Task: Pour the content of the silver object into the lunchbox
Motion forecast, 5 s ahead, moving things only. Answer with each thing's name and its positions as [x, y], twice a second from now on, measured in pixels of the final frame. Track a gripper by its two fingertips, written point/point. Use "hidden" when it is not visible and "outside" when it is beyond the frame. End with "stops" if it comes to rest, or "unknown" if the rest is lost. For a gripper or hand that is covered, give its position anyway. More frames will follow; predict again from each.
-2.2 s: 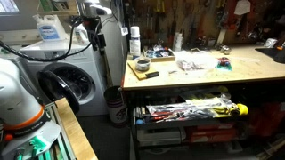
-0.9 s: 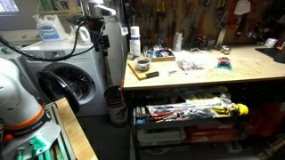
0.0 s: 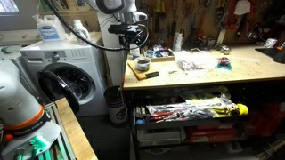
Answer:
small silver cup: [142, 64] [142, 64] [142, 64] [142, 64] [142, 64] [143, 64] [145, 65] [148, 64] [148, 62] [147, 59] [143, 51]
gripper: [141, 54]/[128, 52] [143, 54]/[130, 53] [144, 58]/[132, 54] [145, 59]/[137, 56] [146, 61]/[139, 58] [146, 63]/[140, 60] [144, 63]/[142, 62] [144, 61]/[143, 61] [144, 61]/[143, 61] [143, 57]/[143, 57] [142, 51]/[141, 51]

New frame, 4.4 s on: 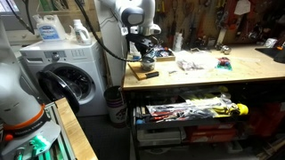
small silver cup: [147, 60] [144, 53] [139, 47] [134, 45] [133, 45] [135, 44] [138, 44] [142, 46] hidden hidden hidden
gripper: [143, 58]/[143, 58] [142, 52]/[142, 52] [135, 46]/[135, 45] [128, 42]/[127, 42] [131, 40]/[130, 40] [133, 40]/[132, 40] [133, 35]/[132, 34] [135, 35]/[135, 34] [137, 35]/[137, 35] [138, 37]/[138, 36] [140, 39]/[140, 38]

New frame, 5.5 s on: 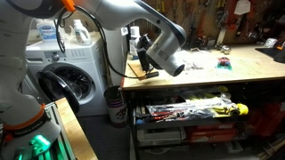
small silver cup: hidden hidden hidden hidden [135, 54] [136, 57] [135, 60] [135, 62] stops
gripper: [140, 39]/[140, 39] [136, 37]/[135, 36] [128, 38]/[128, 38] [127, 44]/[126, 44] [129, 50]/[128, 50] [133, 53]/[133, 53] [133, 57]/[132, 57] [134, 59]/[132, 57] [135, 56]/[129, 51] [128, 51]/[118, 46] [128, 42]/[116, 41]

